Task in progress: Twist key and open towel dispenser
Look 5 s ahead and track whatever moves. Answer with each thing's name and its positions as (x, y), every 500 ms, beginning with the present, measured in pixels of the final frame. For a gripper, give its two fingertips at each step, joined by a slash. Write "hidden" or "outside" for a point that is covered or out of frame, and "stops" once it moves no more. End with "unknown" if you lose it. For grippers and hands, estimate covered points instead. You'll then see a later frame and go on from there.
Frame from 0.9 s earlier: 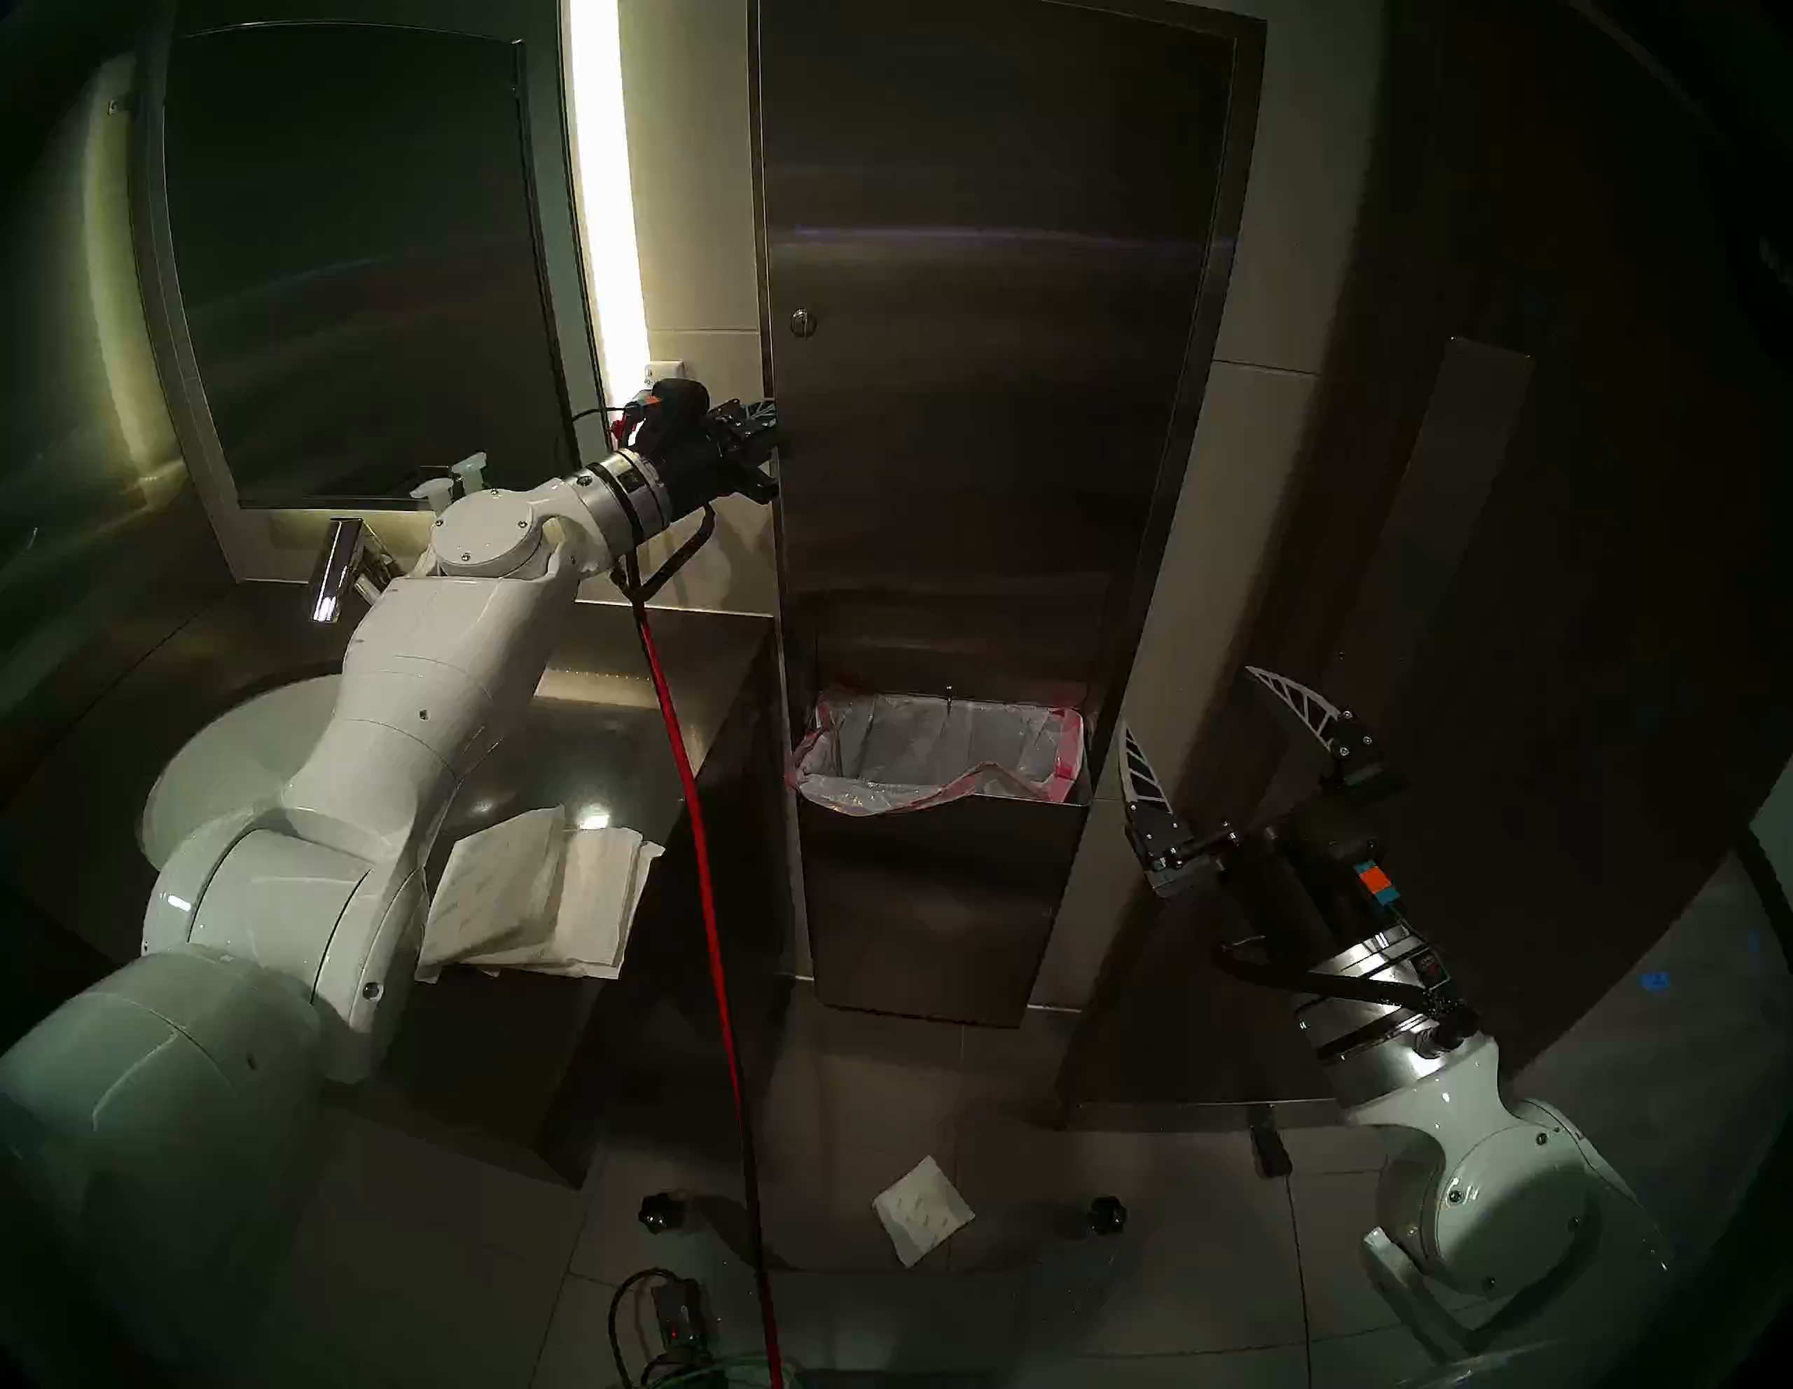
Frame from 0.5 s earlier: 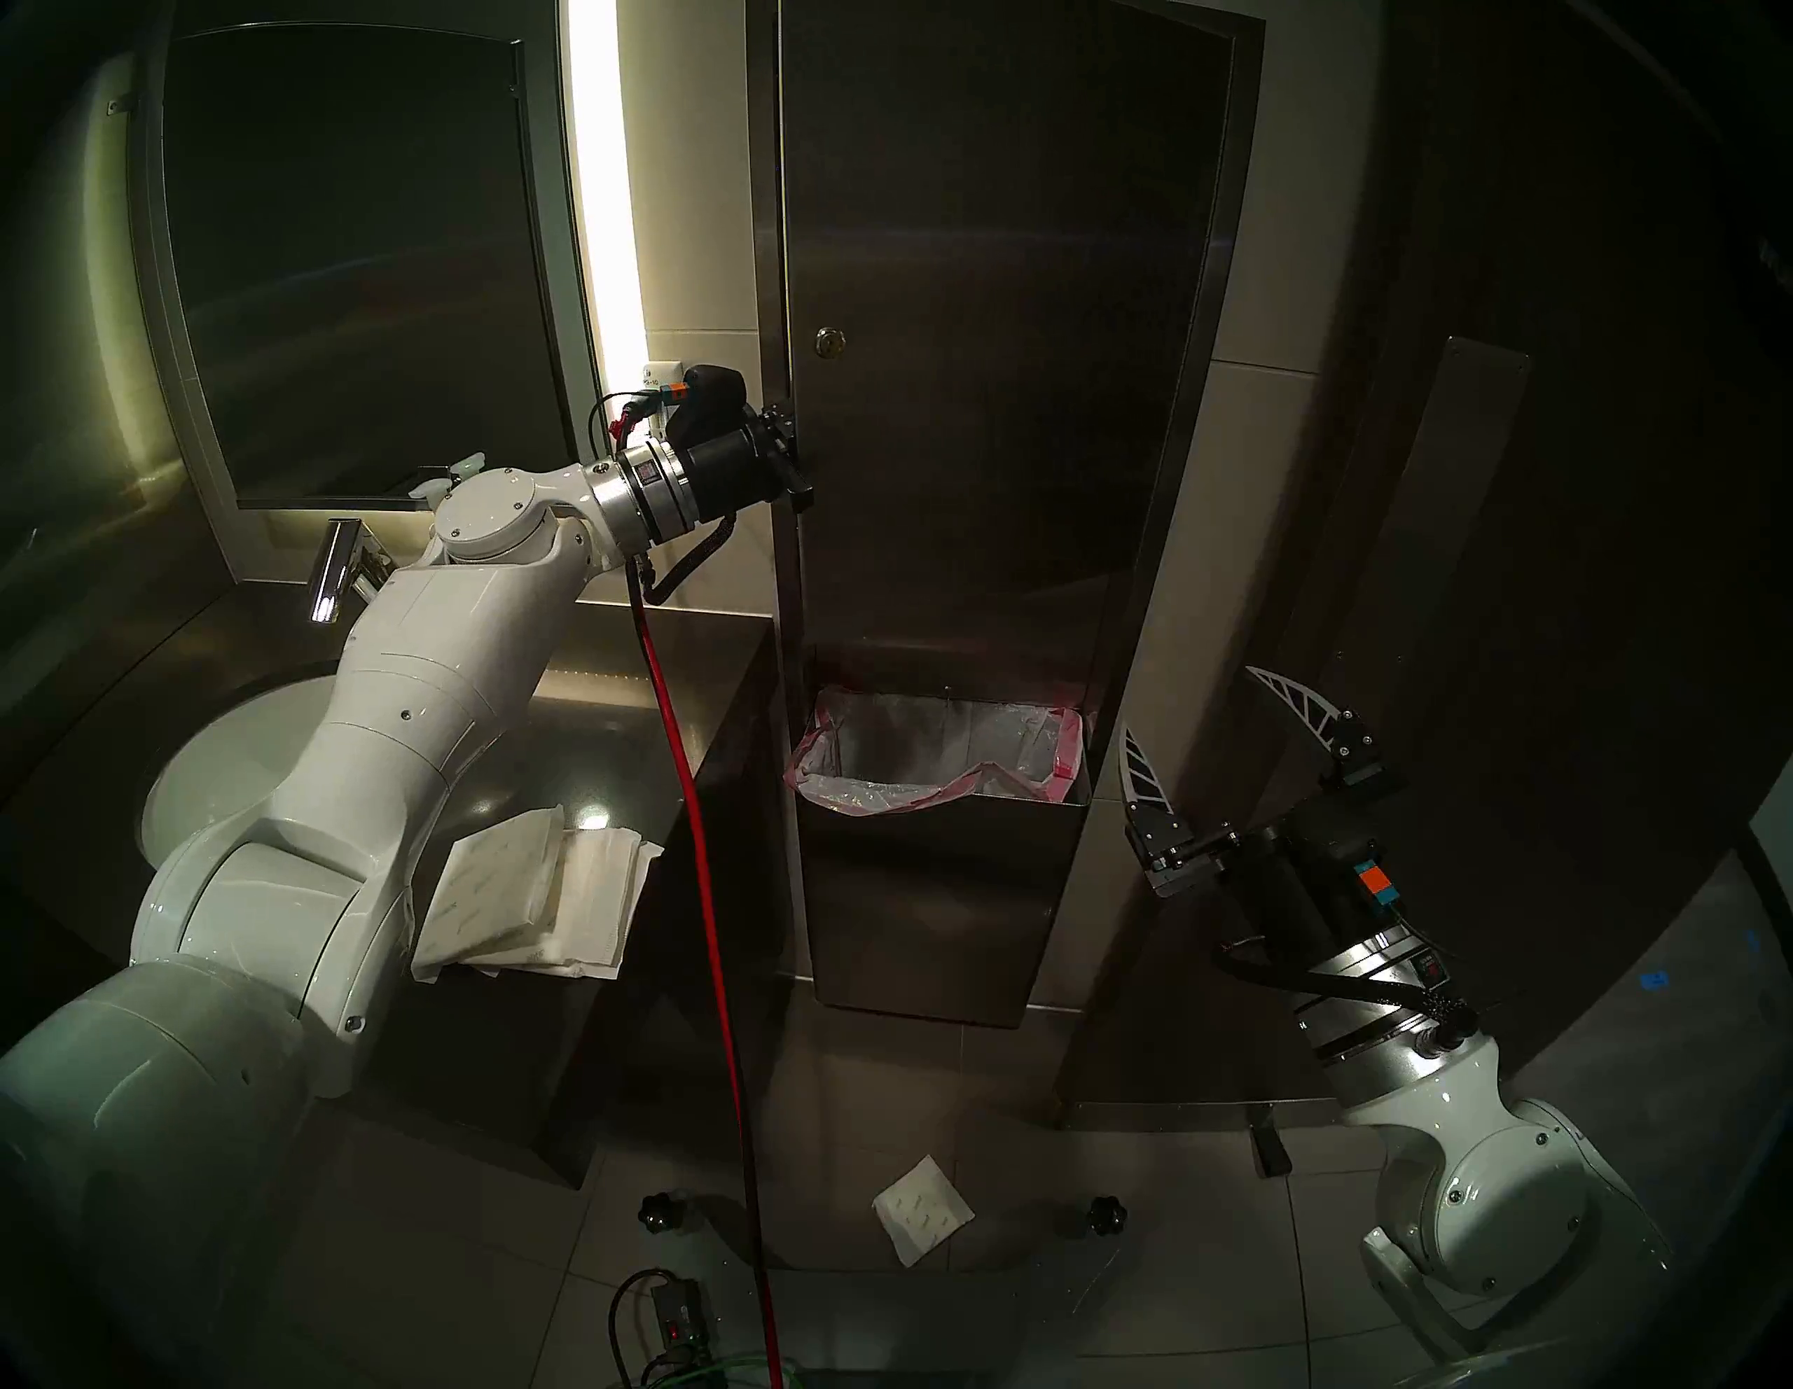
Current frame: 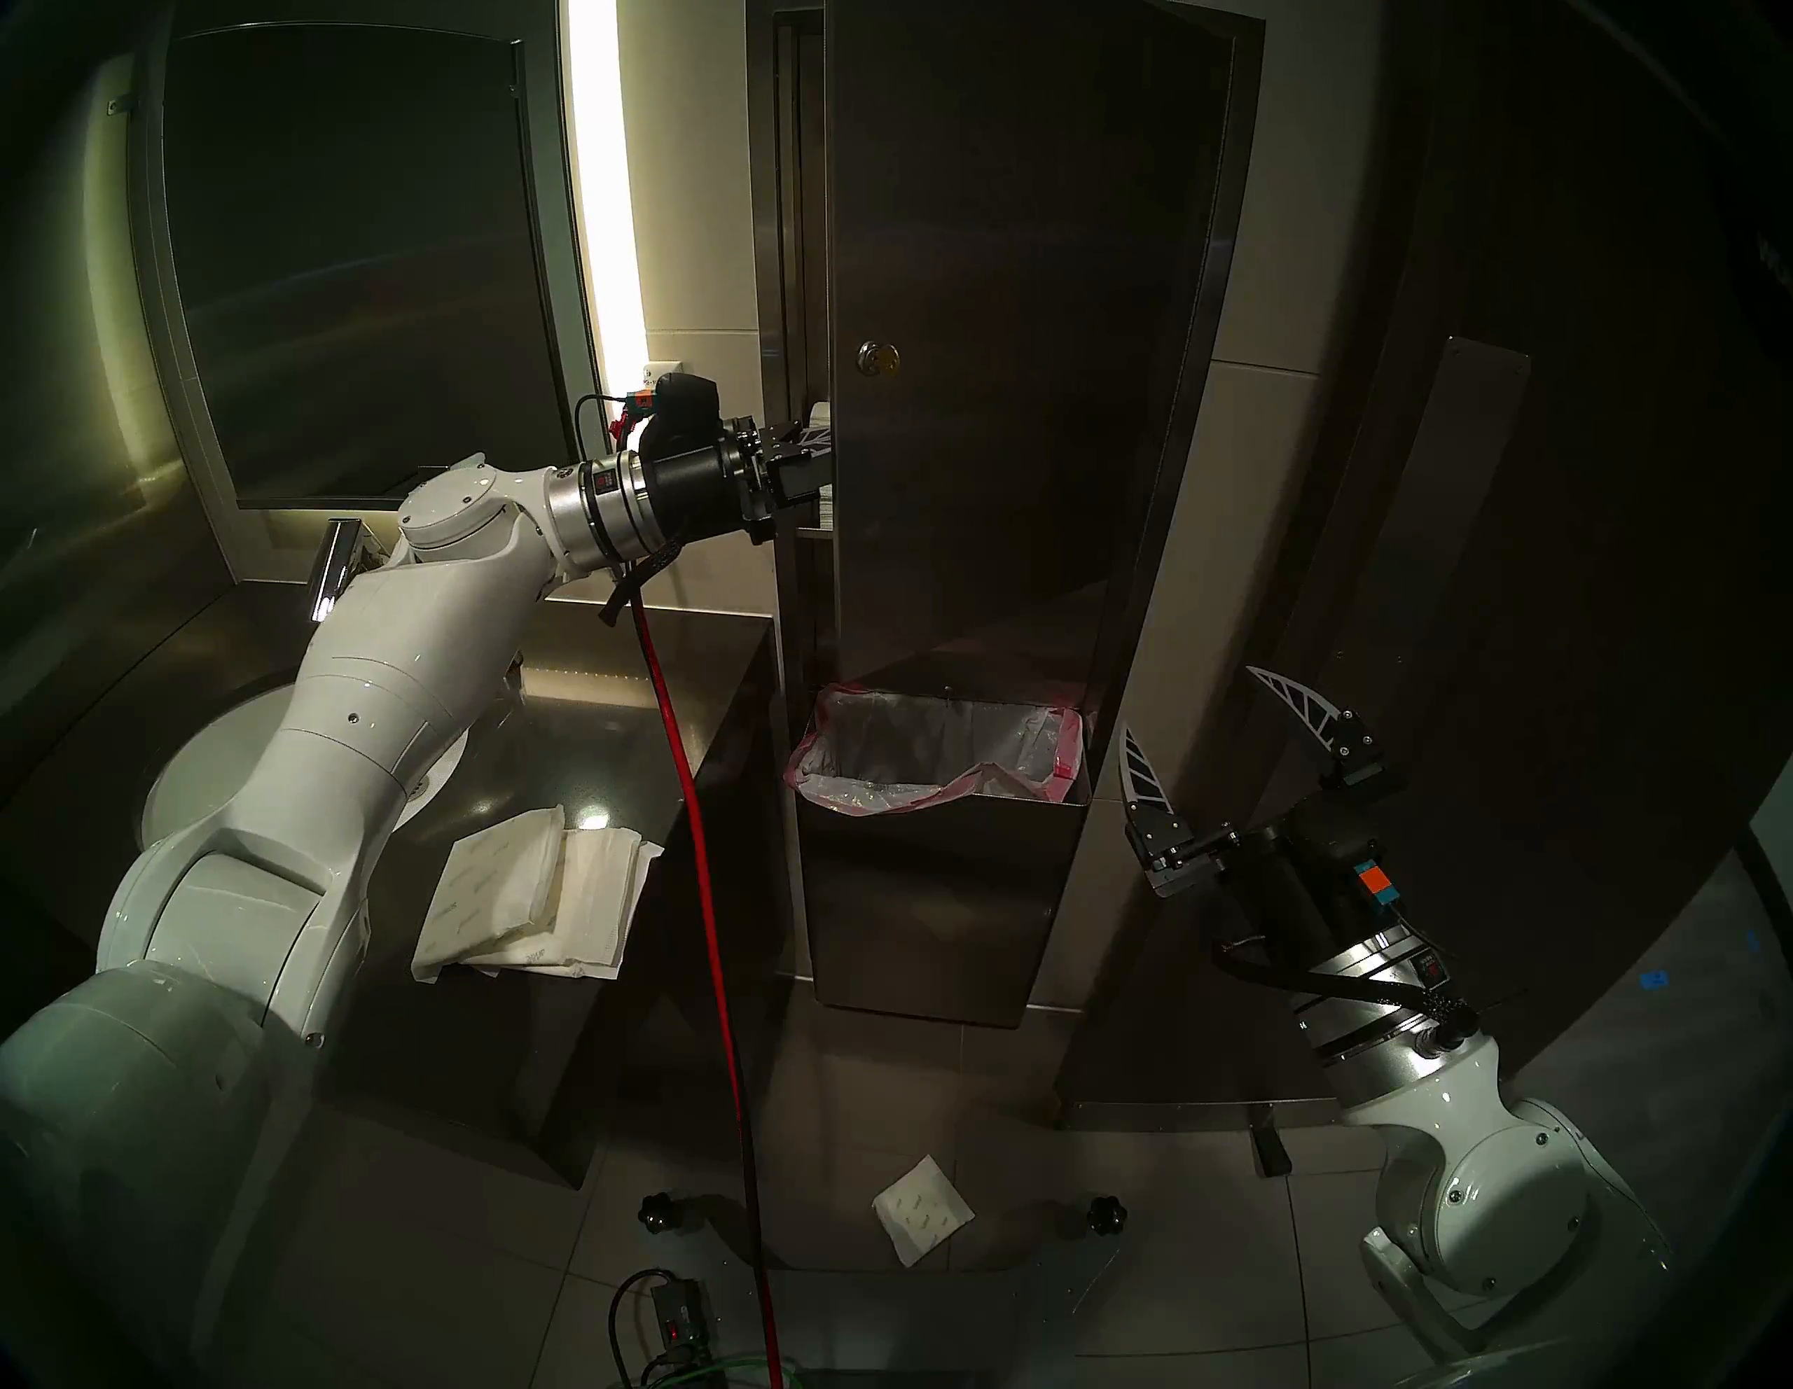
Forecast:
stainless steel towel dispenser door: (1011, 350) (1009, 349) (1006, 348) (1003, 347) (1038, 354) (1073, 361) (1097, 366) (1080, 361) stops
robot's left gripper: (832, 446)/(833, 448) (798, 449)/(799, 451) (775, 422)/(777, 423) (809, 445)/(810, 447) (843, 510)/(843, 512) (805, 479)/(805, 481) (741, 451)/(742, 452) (680, 434)/(683, 435) (674, 483)/(677, 484) (631, 504)/(635, 504) (608, 511)/(611, 512)

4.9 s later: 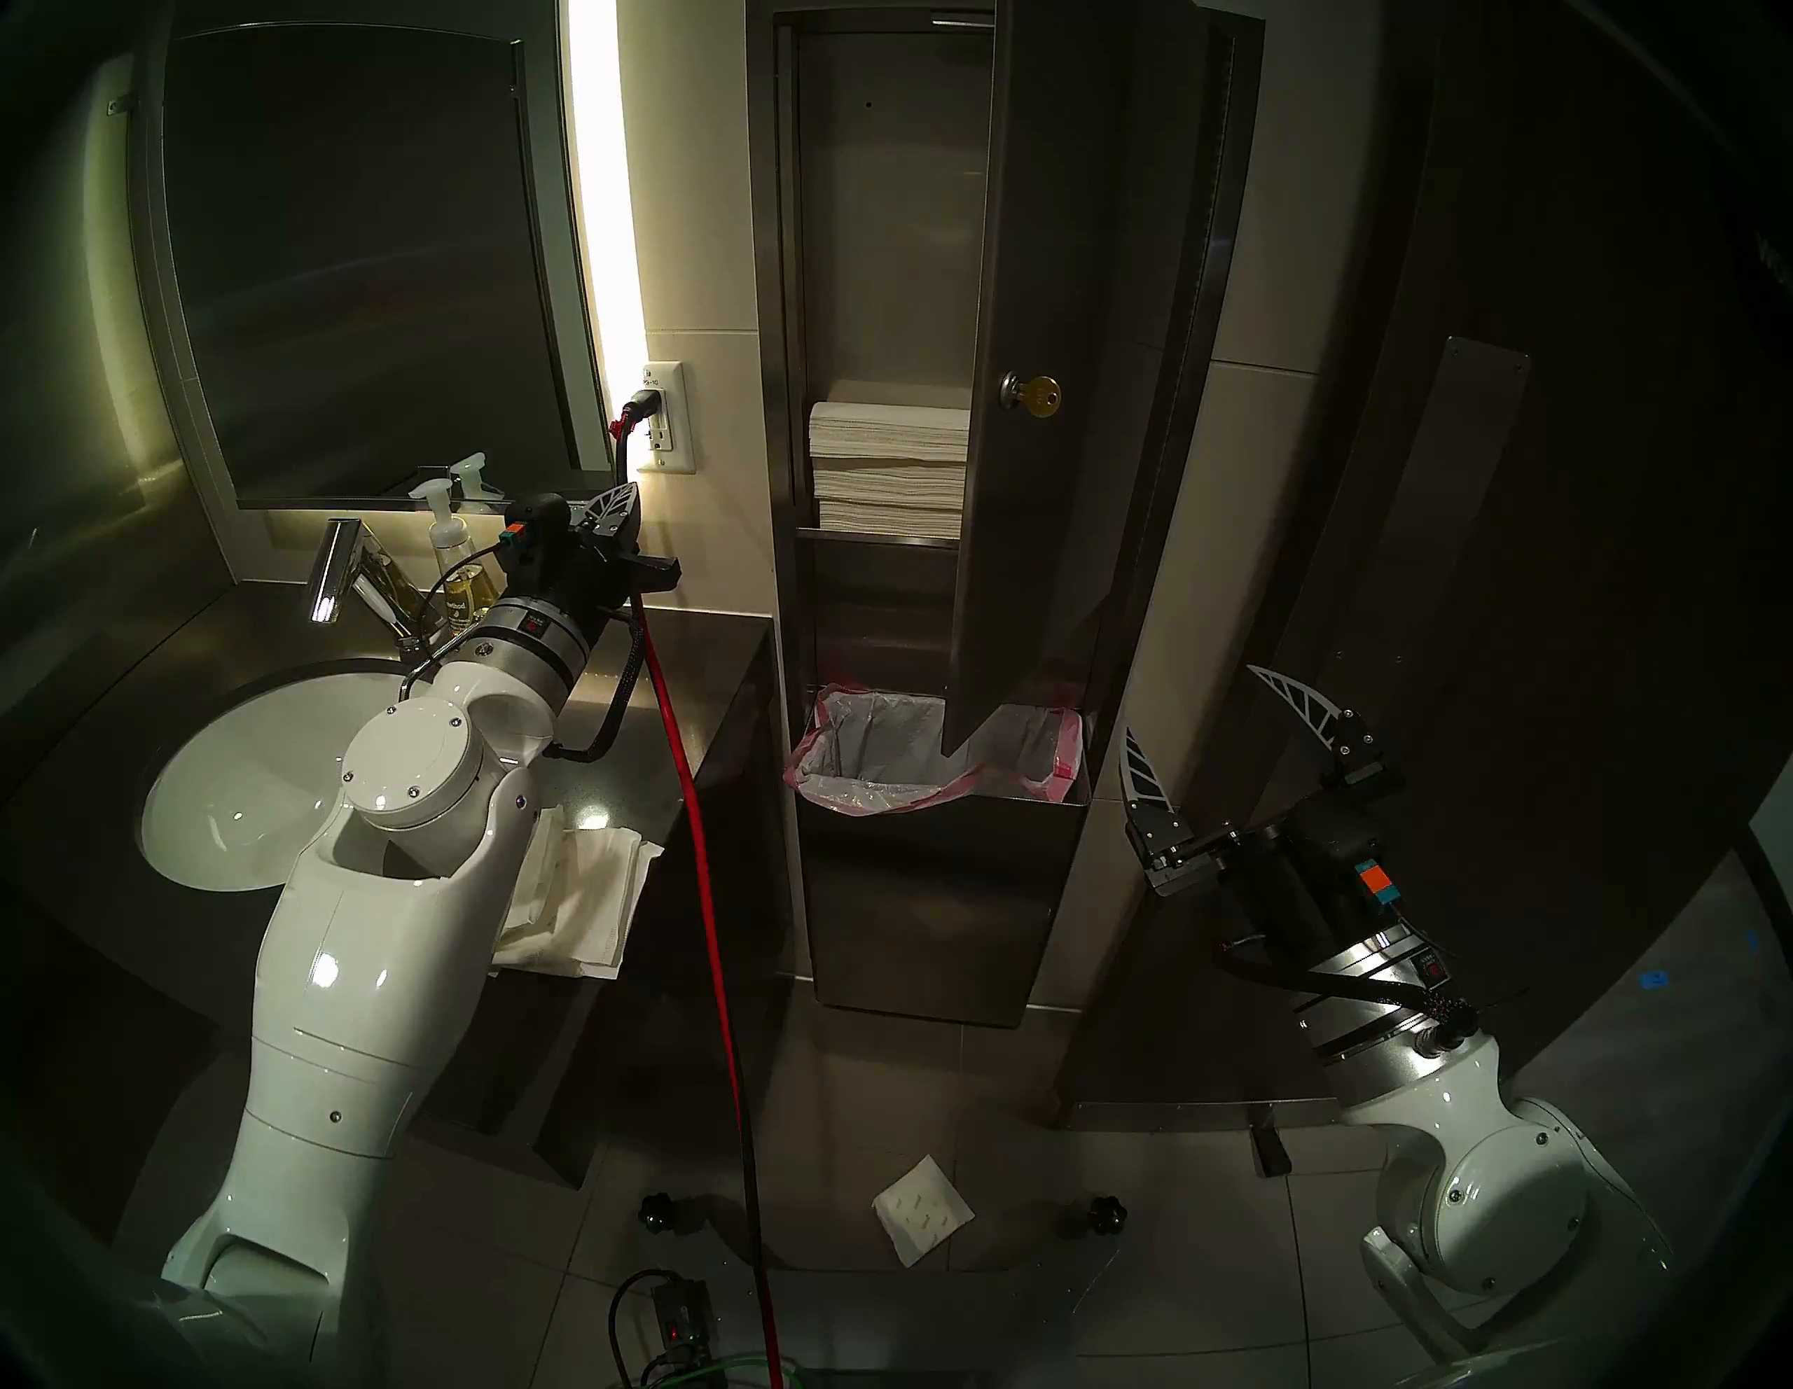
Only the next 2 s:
robot's left gripper: (616, 511)/(620, 512) (591, 521)/(595, 521) (589, 523)/(592, 523) (580, 553)/(672, 564) (579, 557)/(670, 572)

